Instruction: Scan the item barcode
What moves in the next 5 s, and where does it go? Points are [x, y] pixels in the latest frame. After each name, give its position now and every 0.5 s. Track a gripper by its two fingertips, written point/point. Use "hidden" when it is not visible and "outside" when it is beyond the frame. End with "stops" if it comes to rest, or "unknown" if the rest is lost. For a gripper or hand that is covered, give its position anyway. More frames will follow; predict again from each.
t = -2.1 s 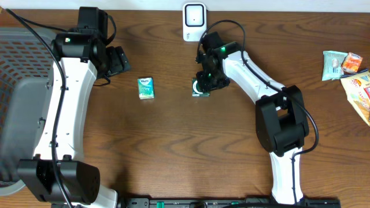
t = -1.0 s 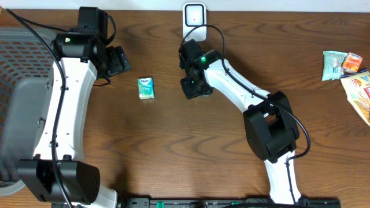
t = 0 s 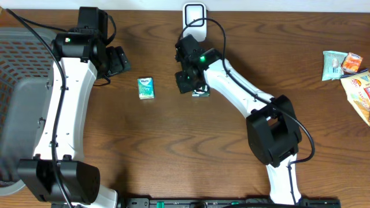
dark green box with white ring logo: [201, 87] hidden [213, 87] [213, 87] [213, 87] [213, 87] [213, 87] [213, 87] [210, 75] hidden hidden
robot's right gripper: [184, 86]/[184, 86] [192, 94]/[192, 94] [228, 88]/[228, 88] [204, 88]/[215, 85] [195, 84]/[216, 71] [200, 78]/[226, 79] [203, 83]/[225, 87] [207, 85]/[219, 88] [201, 72]/[214, 73] [189, 24]/[203, 24] outside

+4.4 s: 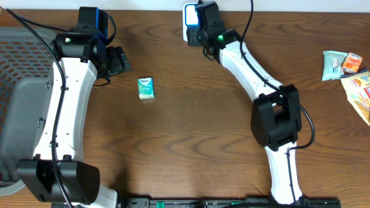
dark green box with white ring logo: hidden hidden [194, 7] hidden hidden [314, 63] stops
robot's right gripper: [190, 30]/[203, 29] outside [189, 1]/[202, 0] [195, 6]/[208, 5] [262, 6]/[277, 8] [310, 44]/[337, 53] [285, 44]/[306, 55] [218, 50]/[233, 53] [159, 69]/[171, 68] [146, 90]/[158, 90] [146, 90]/[155, 90]

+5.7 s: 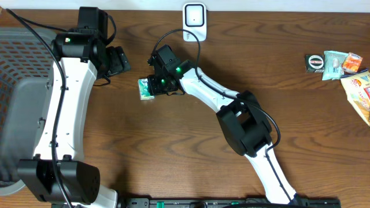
teal Kleenex tissue pack: [146, 89] [171, 85] [189, 82] [207, 79] [207, 79] [207, 79] [205, 83] [201, 89] [199, 90] [199, 90] hidden
robot's right gripper: [150, 90]/[150, 90] [177, 83]/[177, 83] [195, 87]/[195, 87] [201, 83]/[213, 72] [183, 80]/[203, 65] [190, 74]/[203, 71] [202, 79]/[202, 79] [200, 88]/[200, 88] [187, 81]/[187, 81] [186, 93]/[198, 84] [187, 97]/[197, 88]

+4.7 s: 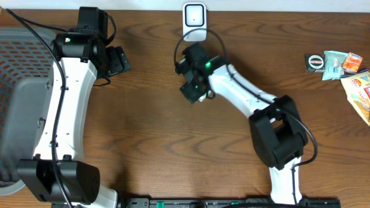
teal Kleenex tissue pack: [199, 90] hidden [199, 92] [194, 87] [197, 90] [203, 94] [210, 93] [209, 94] [208, 94] [205, 96] [201, 98]
robot's right gripper: [187, 96]/[198, 87] [189, 96]/[198, 88] [196, 91]/[196, 91] [190, 85]/[190, 85] [191, 91]/[191, 91] [203, 92]/[208, 93] [218, 83]/[231, 85] [203, 90]/[213, 88] [205, 90]/[213, 89] [204, 93]/[204, 93] [215, 82]/[215, 82]

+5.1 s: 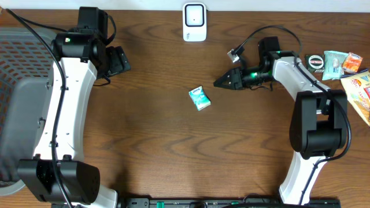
teal Kleenex tissue pack: [199, 98] [199, 98] [199, 98] [199, 98] [198, 99] [196, 97] [194, 88] [193, 87] [198, 87] [206, 58] [199, 15]
robot's right gripper: [214, 85]/[218, 85] [197, 92]/[215, 89] [198, 94]/[210, 92] [197, 95]/[207, 93] [197, 97]/[202, 96] [197, 96]/[197, 96] [196, 85]/[196, 85] [195, 83]/[195, 83] [200, 90]/[200, 90] [208, 51]/[208, 51] [204, 23]/[204, 23]

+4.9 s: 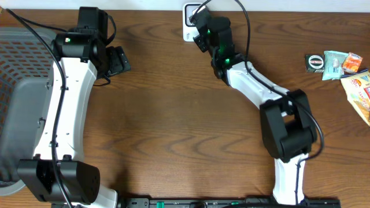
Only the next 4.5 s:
teal Kleenex tissue pack: [200, 16] [195, 9] hidden hidden hidden [310, 47] hidden hidden hidden hidden
robot's right gripper: [203, 21]/[203, 21] [202, 2]/[202, 2] [202, 0]/[202, 0] [204, 3]/[204, 3] outside [312, 27]/[328, 23] [292, 42]/[321, 39] [241, 53]/[260, 54] [235, 70]/[254, 75] [244, 76]/[268, 75]

